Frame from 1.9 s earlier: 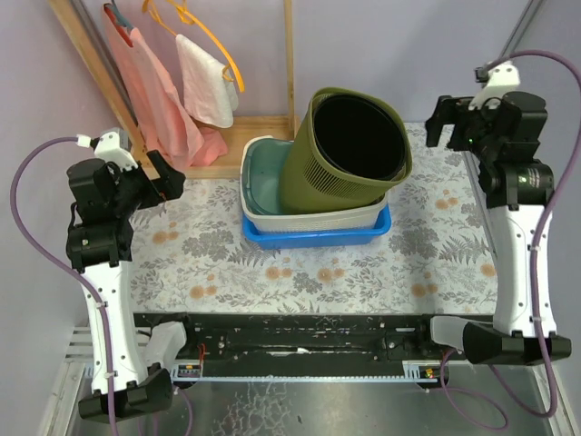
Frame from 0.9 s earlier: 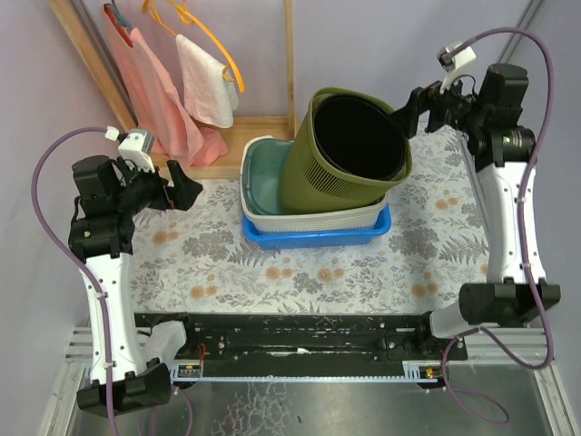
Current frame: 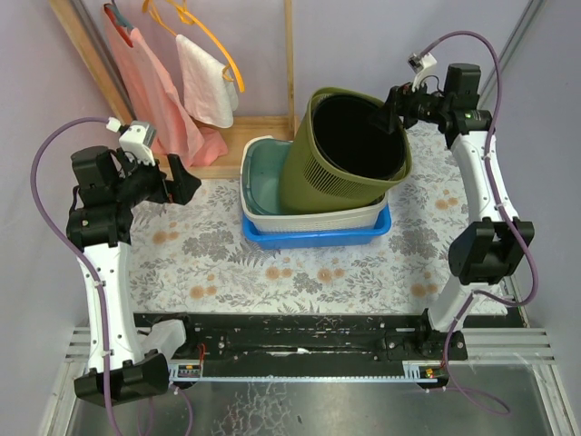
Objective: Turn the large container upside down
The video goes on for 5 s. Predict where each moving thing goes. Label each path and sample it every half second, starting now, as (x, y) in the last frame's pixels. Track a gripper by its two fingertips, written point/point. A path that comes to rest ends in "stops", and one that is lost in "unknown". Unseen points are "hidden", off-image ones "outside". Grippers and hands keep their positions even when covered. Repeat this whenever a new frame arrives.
large black bucket: (350, 148) (352, 143) (353, 148) (353, 148) (353, 148) (354, 146) (354, 148) (354, 146) (352, 147) (347, 146) (355, 135)
robot's left gripper: (169, 174)/(200, 180) (170, 178)/(201, 183) (171, 180)/(202, 185) (171, 183)/(202, 188) (173, 187)/(203, 192) (172, 186)/(202, 190) (174, 181)/(203, 184) (174, 181)/(205, 183) (174, 183)/(205, 185) (174, 184)/(205, 186) (170, 149)/(203, 155)
robot's right gripper: (366, 119)/(385, 110) (360, 120)/(385, 100) (360, 125)/(384, 106) (360, 135)/(382, 117) (368, 130)/(370, 128) (362, 125)/(387, 106) (370, 121)/(397, 100) (365, 128)/(390, 108) (367, 125)/(383, 112) (375, 117)/(375, 117) (387, 91)/(388, 91)

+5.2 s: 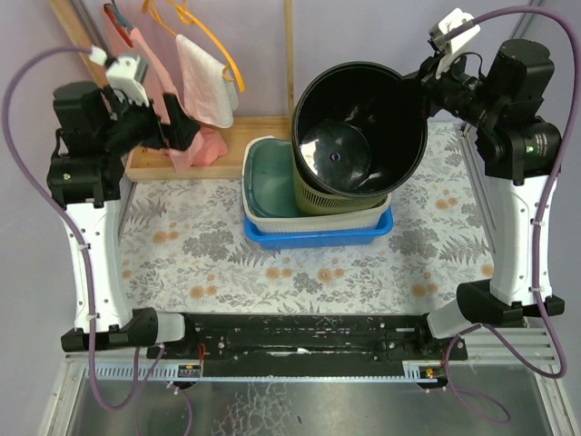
large black bucket: (360, 130) (377, 100) (429, 60) (481, 99) (493, 156) (485, 208) (470, 202) (457, 190) (452, 172) (461, 166) (464, 163)
robot's left gripper: (163, 116)/(199, 123) (231, 75)/(254, 91) (282, 100)/(304, 119) (256, 113)/(286, 133) (232, 127)/(266, 146) (219, 141)/(254, 159) (214, 153)/(249, 171) (215, 157)/(249, 176) (219, 164)/(252, 183) (190, 161)/(228, 175) (107, 150)/(158, 147)
robot's right gripper: (398, 79)/(399, 79) (420, 44)/(420, 43) outside (498, 76)/(498, 76) (481, 138)/(481, 138) (437, 220)/(437, 220) (431, 240)/(429, 236) (422, 250)/(425, 237) (422, 288)/(436, 261) (391, 230)/(413, 203) (410, 205)/(439, 190)

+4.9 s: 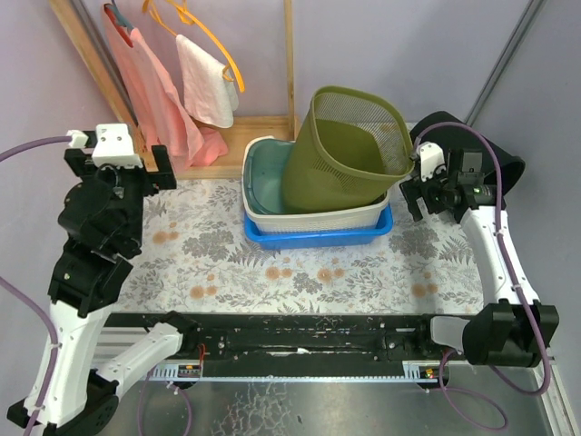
large black bucket: (464, 163) (462, 163) (460, 163) (459, 163) (462, 163) (461, 164) (459, 164) (457, 165) (454, 165) (445, 160) (417, 142)
olive green mesh basket: (347, 152) (315, 152) (284, 152) (261, 152) (256, 155) stops
teal tub: (315, 179) (293, 179) (270, 180) (250, 180) (235, 181) stops
white perforated basket: (316, 188) (293, 188) (271, 189) (250, 189) (235, 191) stops
blue tray: (318, 205) (296, 206) (274, 207) (254, 207) (240, 208) stops
robot's left gripper: (112, 151)/(162, 149) (100, 155)/(151, 150) (93, 160)/(144, 154) (97, 158)/(148, 153) (112, 146)/(163, 151) (182, 122)/(222, 145) (226, 123)/(259, 142) (227, 133)/(260, 151) (228, 141)/(260, 159) (229, 150)/(260, 167) (229, 150)/(260, 167)
robot's right gripper: (410, 209)/(439, 194) (390, 187)/(410, 168) (355, 234)/(361, 217) (320, 234)/(327, 215) (318, 220)/(326, 198) (417, 176)/(451, 147) (446, 227)/(486, 214) (433, 198)/(468, 206) (456, 185)/(483, 206) (447, 176)/(466, 189) (451, 164)/(452, 165)

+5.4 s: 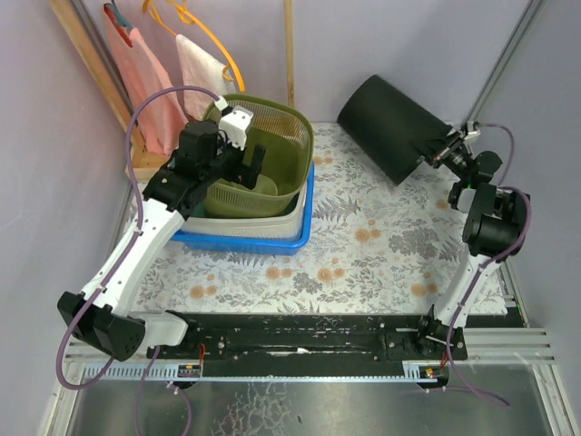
large black bucket: (396, 128) (385, 146) (381, 161) (402, 168) (417, 175) (416, 179) (417, 181) (411, 180) (403, 180) (400, 174) (398, 171)
olive green mesh basket: (257, 157) (259, 158) (261, 159) (261, 158) (261, 158) (261, 159) (261, 159) (255, 159) (249, 158) (245, 157) (243, 156)
teal tub: (233, 181) (233, 181) (233, 181) (233, 181) (233, 181) (233, 181) (233, 181) (228, 181) (222, 181) stops
white perforated basket: (233, 191) (233, 191) (233, 191) (233, 191) (233, 191) (233, 191) (233, 191) (228, 189) (222, 188) stops
blue tray: (239, 208) (239, 208) (239, 208) (239, 208) (239, 208) (239, 208) (239, 208) (234, 207) (228, 205) stops
robot's left gripper: (228, 151)/(260, 167) (227, 135)/(261, 150) (276, 58)/(315, 75) (374, 123)/(405, 139) (359, 124)/(393, 134) (321, 137)/(352, 145) (311, 134)/(338, 143) (304, 138)/(329, 148) (297, 141)/(322, 152) (290, 142)/(317, 152) (304, 137)/(334, 148)
robot's right gripper: (411, 141)/(411, 142) (399, 159)/(398, 160) (400, 167)/(399, 167) (430, 165)/(430, 165) (443, 188)/(442, 189) (440, 193)/(440, 194) (442, 190)/(442, 191) (445, 185)/(445, 185) (426, 196)/(426, 196) (413, 191)/(410, 195) (411, 195)/(429, 196)

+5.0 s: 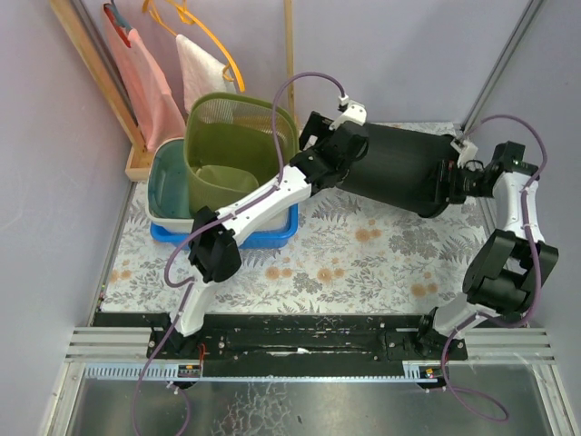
large black bucket: (397, 169) (396, 175) (393, 174) (394, 175) (398, 175) (400, 164) (402, 149) (405, 133) (404, 120) (408, 121) (413, 124)
robot's left gripper: (303, 137)/(332, 147) (316, 143)/(346, 156) (299, 141)/(328, 151) (292, 144)/(307, 151) (305, 158)/(316, 167) (303, 170)/(313, 181) (303, 173)/(313, 184) stops
robot's right gripper: (411, 197)/(428, 198) (404, 198)/(425, 199) (422, 183)/(450, 180) (448, 170)/(483, 160) (463, 174)/(500, 162) (445, 145)/(481, 132) (440, 145)/(465, 138) (443, 138)/(464, 134) (437, 135)/(459, 131) (458, 129)/(468, 127) (464, 127)/(467, 127)

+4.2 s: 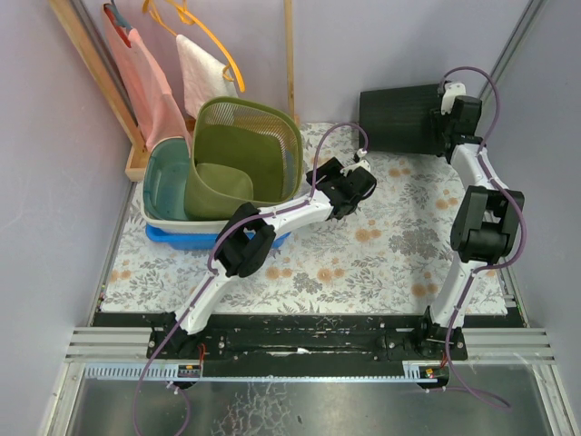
large black bucket: (404, 120) (410, 122) (416, 124) (418, 126) (421, 127) (421, 127) (421, 127) (418, 125) (416, 121) (418, 124) (413, 130)
robot's left gripper: (304, 174)/(315, 184) (305, 174)/(316, 185) (305, 175)/(316, 185) (306, 173)/(317, 184) (307, 178)/(319, 189) (311, 179)/(323, 190) (311, 179)/(323, 191) (311, 179)/(323, 191) (306, 160)/(320, 170) (297, 144)/(311, 152) (294, 145)/(310, 152)
robot's right gripper: (443, 130)/(463, 127) (461, 128)/(467, 128) (466, 127)/(466, 127) (467, 131)/(481, 131) (467, 118)/(485, 114) (468, 116)/(483, 111) (471, 116)/(475, 115) (468, 118)/(471, 117) (456, 141)/(459, 142) (457, 152)/(458, 153) (461, 151)/(467, 153)

